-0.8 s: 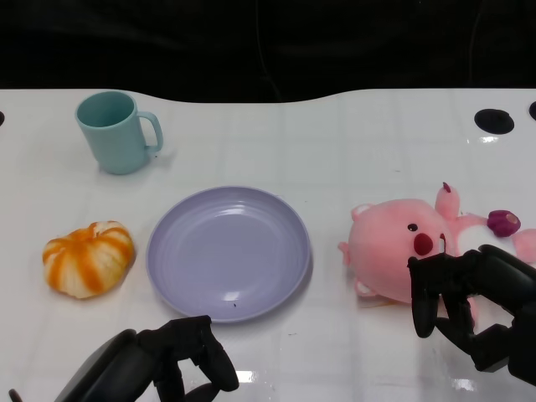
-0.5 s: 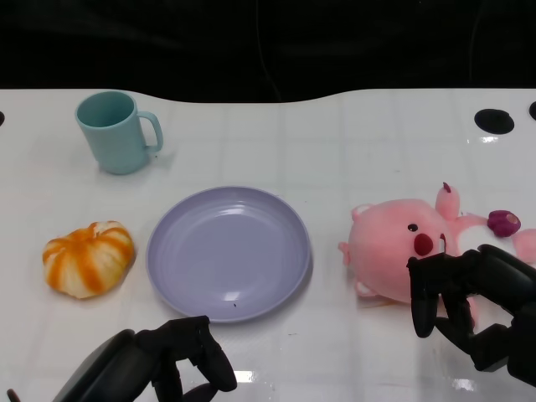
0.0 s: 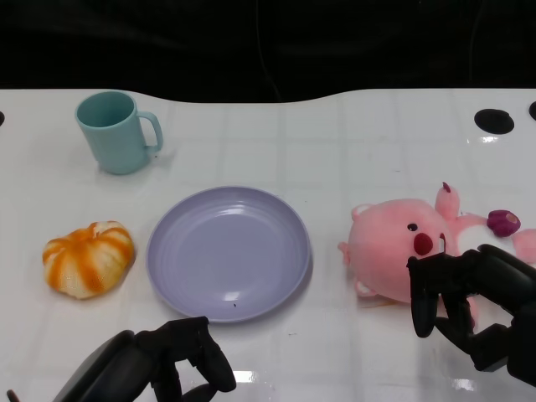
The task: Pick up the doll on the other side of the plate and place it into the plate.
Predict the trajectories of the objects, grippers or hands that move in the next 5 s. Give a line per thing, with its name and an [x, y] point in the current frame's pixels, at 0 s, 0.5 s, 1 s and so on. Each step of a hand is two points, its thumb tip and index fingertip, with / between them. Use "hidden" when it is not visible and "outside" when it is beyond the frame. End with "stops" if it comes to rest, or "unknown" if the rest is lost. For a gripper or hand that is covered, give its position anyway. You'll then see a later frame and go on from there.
pink plush doll: [435, 250] [435, 250] [435, 250] [435, 250] [435, 250] [435, 250] [433, 248] [427, 243] [422, 238] [420, 237] [418, 235]
right robot hand: [435, 321]/[423, 337] [430, 318]/[412, 332] [423, 311]/[392, 235] [425, 310]/[382, 182] [432, 306]/[385, 183] [428, 286]/[382, 179] [419, 272]/[375, 183] [408, 264]/[366, 189] [398, 255]/[358, 194] [388, 263]/[356, 201] [380, 267]/[353, 206]

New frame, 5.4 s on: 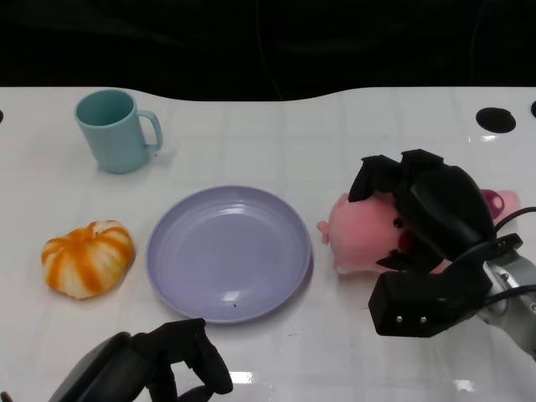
pink plush doll: [412, 227] [359, 192] [260, 198] [250, 212] [240, 227] [235, 235] stops
left robot hand: [212, 388]/[227, 392] [219, 400]/[235, 400] [231, 400]/[249, 400] [234, 400]/[251, 400] [236, 400]/[254, 400] [237, 400]/[255, 400] [236, 398]/[253, 400] [236, 396]/[254, 400] [235, 391]/[251, 397] [227, 391]/[242, 396] [219, 391]/[234, 396]
right robot hand: [377, 262]/[349, 200] [331, 230]/[307, 163] [242, 237]/[204, 170] [231, 240]/[191, 166] [221, 243]/[177, 162] [223, 250]/[175, 158] [246, 261]/[191, 155] [322, 291]/[269, 191] [385, 304]/[352, 279] [411, 318]/[391, 321] [426, 330]/[414, 344]

